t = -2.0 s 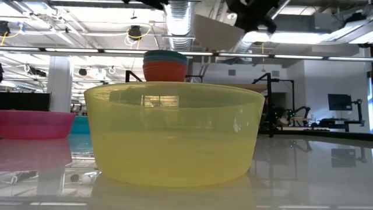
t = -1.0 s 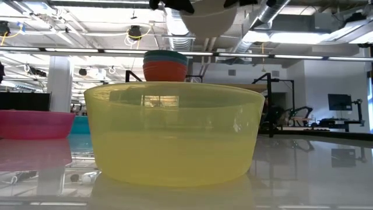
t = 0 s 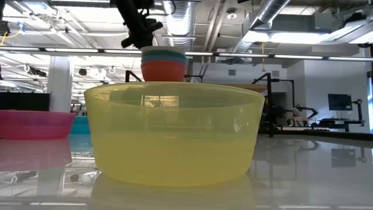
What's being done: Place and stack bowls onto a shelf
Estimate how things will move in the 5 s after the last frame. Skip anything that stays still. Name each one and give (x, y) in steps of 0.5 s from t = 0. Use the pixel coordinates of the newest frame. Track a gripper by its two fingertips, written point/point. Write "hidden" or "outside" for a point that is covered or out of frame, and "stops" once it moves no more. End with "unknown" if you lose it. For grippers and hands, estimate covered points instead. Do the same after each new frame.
translucent blue bowl: (86, 125) (86, 125) (86, 125) (86, 125) (86, 125) (86, 125) (86, 125) (86, 125) (86, 125) (82, 113) (78, 67)
robot's left gripper: (153, 58)/(153, 58) (149, 47)/(154, 45) (131, 27)/(138, 24) (105, 34)/(112, 24) (74, 66)/(84, 59) (41, 89)/(55, 89) (52, 95)/(62, 96) (59, 107)/(66, 108) (63, 121)/(65, 121) (62, 109)/(62, 109) (71, 70)/(71, 70)
robot's right gripper: outside/(239, 2) outside/(237, 8) (235, 17)/(245, 29) outside/(209, 19) (190, 23)/(201, 42) (190, 21)/(200, 41) (189, 22)/(199, 41) (189, 19)/(200, 39) (189, 20)/(200, 40) (199, 34)/(211, 52) (193, 31)/(204, 50)

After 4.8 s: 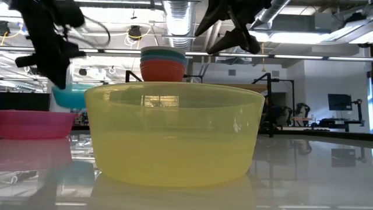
translucent blue bowl: (75, 96) (81, 24) hidden (174, 1) (184, 3) (192, 4) (196, 5) (204, 17) (220, 47) (229, 67) (227, 73)
robot's left gripper: (64, 89)/(64, 89) (73, 29)/(73, 29) outside outside outside outside outside outside (155, 13)/(160, 10) (124, 42)/(130, 39) (100, 71)/(105, 68)
robot's right gripper: (198, 35)/(210, 53) (184, 6)/(192, 25) outside/(194, 11) outside outside outside outside/(214, 1) (213, 19)/(214, 19) (236, 63)/(236, 63) (240, 70)/(241, 70) (233, 81)/(239, 83)

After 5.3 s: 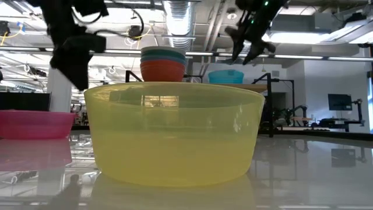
translucent pink bowl: (34, 124) (37, 124) (72, 94) (144, 40) (189, 26) (204, 28) (215, 45) (228, 66) (230, 73) stops
robot's left gripper: (84, 91)/(87, 89) (45, 122)/(47, 121) (60, 113)/(60, 113) (140, 37)/(140, 37) (188, 26)/(188, 26) (196, 21)/(196, 21) (179, 20)/(184, 18) (160, 27)/(166, 24) (147, 44)/(152, 42) (62, 75)/(58, 64) outside
robot's right gripper: (232, 62)/(243, 66) (235, 42)/(245, 48) (232, 40)/(242, 46) (211, 10)/(217, 23) (209, 2)/(216, 12) (215, 28)/(219, 30) (228, 49)/(229, 49) (242, 71)/(243, 71) (235, 66)/(241, 70) (232, 56)/(239, 61) (228, 53)/(235, 58)

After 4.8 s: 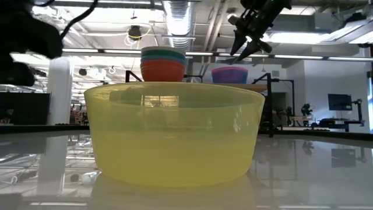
translucent green bowl: hidden hidden hidden hidden hidden (96, 56) (165, 44) (200, 40) (206, 41) (211, 44) (223, 60)
robot's left gripper: outside outside outside outside outside (60, 82)/(60, 82) (162, 46)/(162, 46) (193, 46)/(193, 46) (196, 38)/(196, 38) (194, 35)/(195, 34) (175, 28)/(179, 25)
robot's right gripper: (231, 55)/(238, 60) (226, 51)/(233, 57) (226, 50)/(233, 56) (225, 50)/(232, 56) (225, 50)/(232, 56) (222, 46)/(228, 52) (201, 11)/(205, 21) (206, 14)/(210, 21) (218, 30)/(221, 32) (220, 41)/(220, 41) (235, 60)/(236, 60)

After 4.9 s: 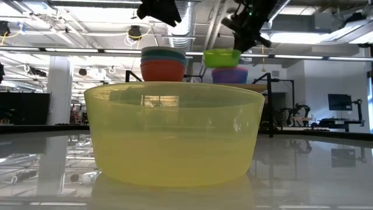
translucent green bowl: (221, 58) (228, 67) (232, 72) (232, 72) (232, 72) (232, 72) (232, 72) hidden (232, 72) stops
translucent yellow bowl: (174, 132) (174, 132) (174, 132) (174, 132) (174, 132) (174, 132) (175, 132) (230, 54) (240, 34) (234, 48) (232, 66)
robot's left gripper: (177, 26)/(181, 23) (167, 47)/(171, 44) (168, 47)/(172, 43) (171, 47)/(178, 41) (179, 65)/(187, 53) (159, 94)/(165, 84) (165, 128)/(167, 126) (211, 83)/(211, 83) (228, 36)/(228, 36) (217, 53)/(217, 53) (216, 55)/(218, 54)
robot's right gripper: (232, 57)/(233, 57) (241, 69)/(242, 69) (227, 57)/(236, 62) (217, 21)/(223, 30) (216, 14)/(221, 25) outside outside outside/(277, 5) outside/(276, 3) (261, 3)/(269, 12) (256, 10)/(265, 18)

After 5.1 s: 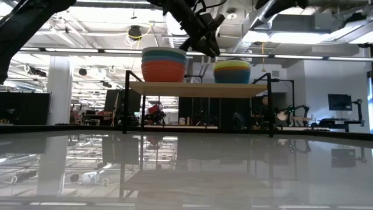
robot's left gripper: (215, 56)/(219, 53) (216, 29)/(222, 25) outside outside (114, 19)/(114, 19) (93, 29)/(93, 29) (96, 45)/(96, 45) (94, 53)/(94, 53) stops
robot's right gripper: (256, 10)/(265, 18) (258, 7)/(266, 16) outside outside outside (303, 9)/(303, 9) (299, 40)/(299, 40) (298, 52)/(297, 53) (298, 53)/(296, 55) stops

